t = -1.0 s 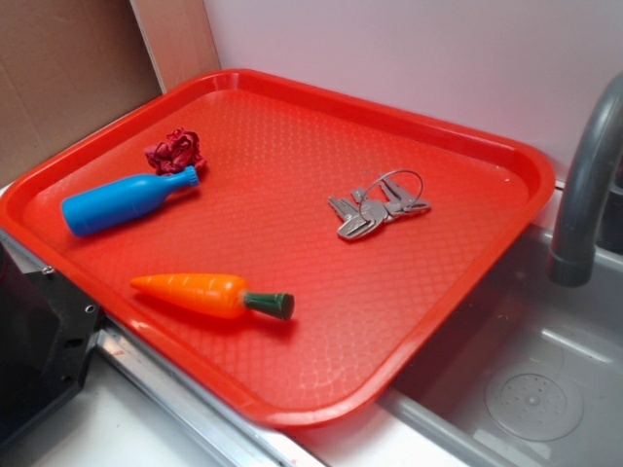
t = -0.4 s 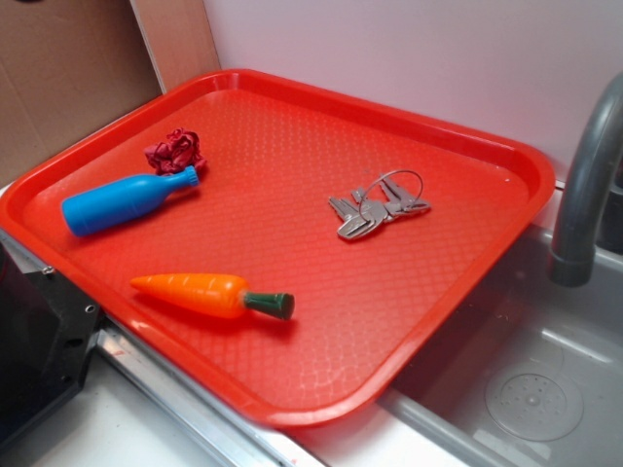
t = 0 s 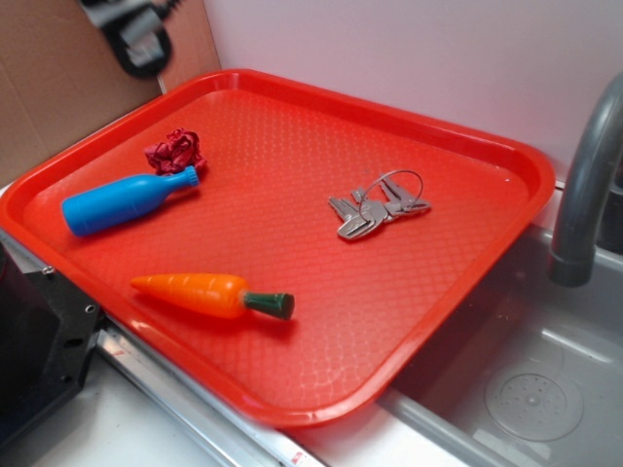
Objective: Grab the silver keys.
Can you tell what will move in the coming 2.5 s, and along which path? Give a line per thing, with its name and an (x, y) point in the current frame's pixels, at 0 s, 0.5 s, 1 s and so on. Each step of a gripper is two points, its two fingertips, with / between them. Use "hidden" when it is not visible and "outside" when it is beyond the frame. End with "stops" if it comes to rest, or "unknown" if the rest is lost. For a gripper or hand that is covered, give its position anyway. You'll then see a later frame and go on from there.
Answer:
silver keys on ring: (379, 207) (379, 207) (379, 207) (379, 207) (353, 188) (305, 138)
robot's right gripper: (135, 17)/(171, 55) (278, 88)/(316, 130) (361, 158)/(399, 204) (396, 186)/(420, 219) (382, 178)/(392, 191) (305, 94)/(318, 104)

